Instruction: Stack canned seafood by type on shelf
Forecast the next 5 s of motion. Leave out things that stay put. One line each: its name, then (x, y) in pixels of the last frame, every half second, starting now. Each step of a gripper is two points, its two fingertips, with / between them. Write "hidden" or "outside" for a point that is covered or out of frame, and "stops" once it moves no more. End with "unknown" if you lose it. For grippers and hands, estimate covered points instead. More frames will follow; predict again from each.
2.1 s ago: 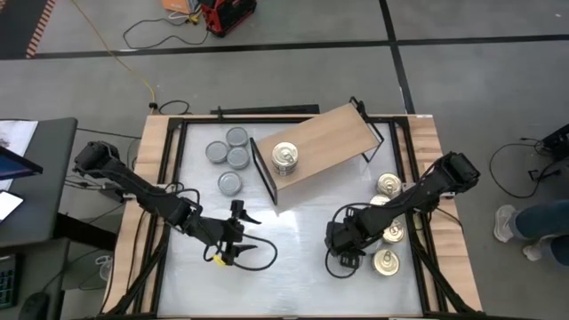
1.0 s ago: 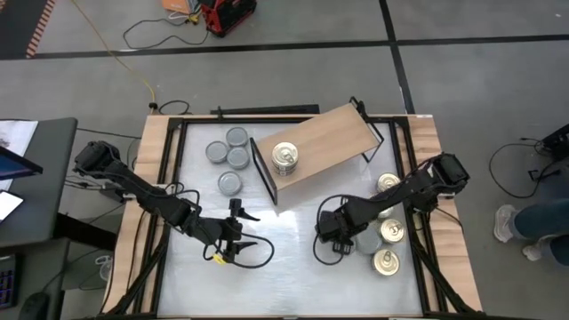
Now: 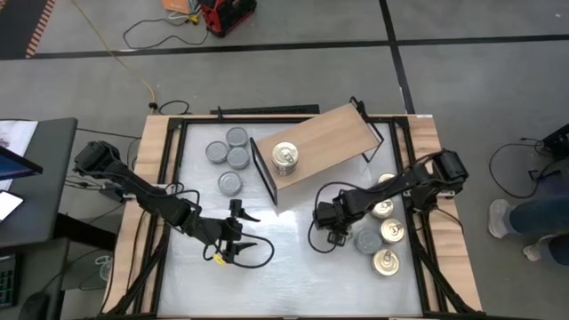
silver can: (340, 238) (338, 240) (338, 241) (338, 239) (338, 238) (335, 237) (336, 254) (331, 255) stops
robot's left gripper: (260, 222)/(257, 243) (260, 222)/(257, 243) (260, 223)/(257, 244) (259, 221)/(257, 241) (259, 220)/(257, 240) (259, 220)/(257, 240) (259, 220)/(257, 240) (259, 222)/(257, 242) (259, 223)/(256, 244) (258, 229)/(254, 250) (253, 232)/(248, 252)
robot's right gripper: (337, 220)/(337, 220) (336, 217)/(336, 216) (338, 212)/(339, 210) (344, 249)/(345, 244) (343, 250)/(344, 243) (339, 247)/(339, 245) (342, 258)/(342, 257) (338, 259)/(338, 258) (326, 273)/(324, 257) (324, 270)/(317, 247) (335, 261)/(323, 245)

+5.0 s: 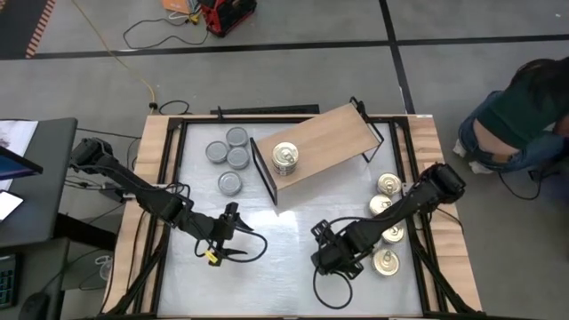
silver can: (328, 256) (330, 253) (335, 233) (340, 180) (331, 147) (332, 136) stops
robot's left gripper: (253, 232)/(248, 252) (253, 228)/(249, 249) (267, 236)/(261, 257) (271, 242)/(265, 263) (269, 240)/(263, 261) (268, 231)/(263, 252) (268, 230)/(263, 250) (263, 220)/(261, 240) (239, 208)/(240, 227) (228, 197)/(232, 215) (226, 189)/(229, 205)
robot's right gripper: (335, 261)/(323, 245) (335, 254)/(329, 245) (337, 242)/(334, 234) (330, 195)/(330, 186) (327, 148)/(329, 141) (331, 134)/(335, 130) (339, 121)/(348, 113) (340, 140)/(348, 126) (326, 191)/(333, 174) (312, 215)/(318, 198) (308, 217)/(313, 200)

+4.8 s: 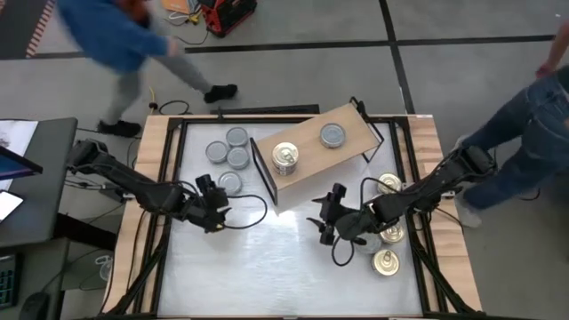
silver can: (230, 183) (230, 183) (230, 184) (229, 192) (231, 199) (234, 196) (238, 197) (243, 205) (248, 212) (281, 222) (293, 216)
robot's left gripper: (225, 190)/(230, 207) (226, 188)/(226, 200) (226, 192)/(226, 194) (224, 204)/(224, 204) (231, 217)/(231, 217) (236, 200)/(231, 214) (228, 187)/(218, 200) (220, 193)/(216, 198) (246, 209)/(243, 217) (282, 214)/(280, 223) (291, 210)/(290, 220)
robot's right gripper: (307, 218)/(312, 201) (308, 219)/(313, 202) (307, 219)/(312, 202) (307, 220)/(312, 203) (307, 220)/(312, 203) (308, 224)/(313, 207) (307, 224)/(312, 207) (308, 226)/(313, 209) (311, 232)/(315, 214) (304, 234)/(307, 215) (301, 230)/(304, 209)

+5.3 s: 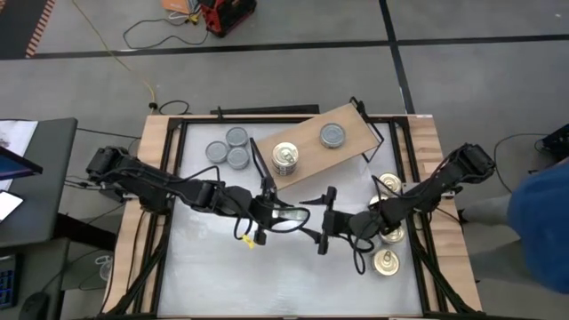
silver can: (293, 214) (293, 215) (314, 183) (329, 153) (332, 136) stops
robot's left gripper: (293, 208)/(292, 218) (293, 209)/(291, 220) (280, 198)/(279, 219) (270, 218)/(266, 237) (265, 232)/(258, 250) (265, 229)/(259, 248) (265, 226)/(260, 245) (265, 220)/(261, 238) (265, 216)/(262, 235) (264, 208)/(264, 227) (265, 209)/(264, 227)
robot's right gripper: (295, 226)/(300, 202) (296, 218)/(298, 208) (313, 194)/(317, 184) (336, 145)/(341, 139) (332, 132)/(336, 129) (333, 126)/(339, 124) (335, 127)/(344, 123) (346, 146)/(356, 136) (344, 224)/(350, 210) (354, 248)/(362, 237) (360, 255)/(369, 247)

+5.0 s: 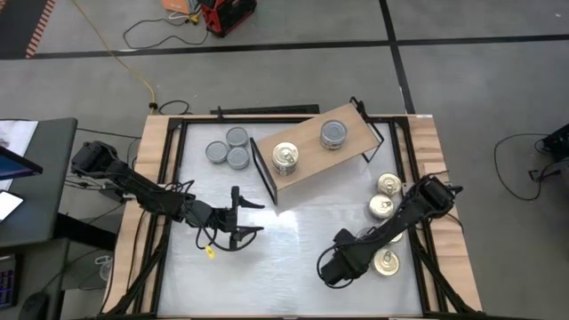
silver can: (368, 241) (368, 241) (368, 241) hidden hidden hidden hidden hidden hidden hidden (330, 137)
robot's left gripper: (265, 209)/(264, 227) (265, 208)/(264, 227) (265, 208)/(264, 227) (265, 208)/(264, 227) (265, 213)/(263, 231) (265, 218)/(261, 237) (265, 217)/(262, 236) (265, 216)/(262, 235) (265, 226)/(258, 245) (267, 234)/(258, 252) (266, 226)/(259, 244)
robot's right gripper: (360, 255)/(369, 247) (361, 255)/(364, 252) (354, 254)/(356, 252) (348, 248)/(350, 245) (355, 249)/(364, 232) (362, 256)/(372, 237) (363, 254)/(374, 239) (364, 252)/(369, 244) (352, 229)/(357, 220) (339, 174)/(344, 166) (333, 138)/(338, 131)

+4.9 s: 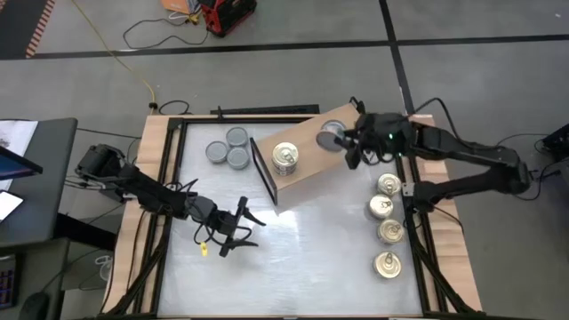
silver can: (330, 140) (333, 129) stops
robot's left gripper: (265, 227)/(259, 245) (265, 227)/(259, 245) (265, 227)/(259, 245) (265, 226)/(259, 244) (265, 226)/(259, 244) (265, 225)/(259, 243) (265, 224)/(260, 242) (265, 224)/(260, 242) (265, 224)/(260, 242) (264, 226)/(258, 244) (246, 197)/(246, 216)
robot's right gripper: (334, 142)/(339, 135) (336, 127)/(341, 122) (335, 125)/(339, 121) (340, 126)/(343, 123) (336, 131)/(341, 127) (342, 130)/(346, 126) (343, 133)/(346, 130) (345, 131)/(349, 130) (345, 133)/(349, 131) (347, 138)/(352, 136) (355, 154)/(362, 145)

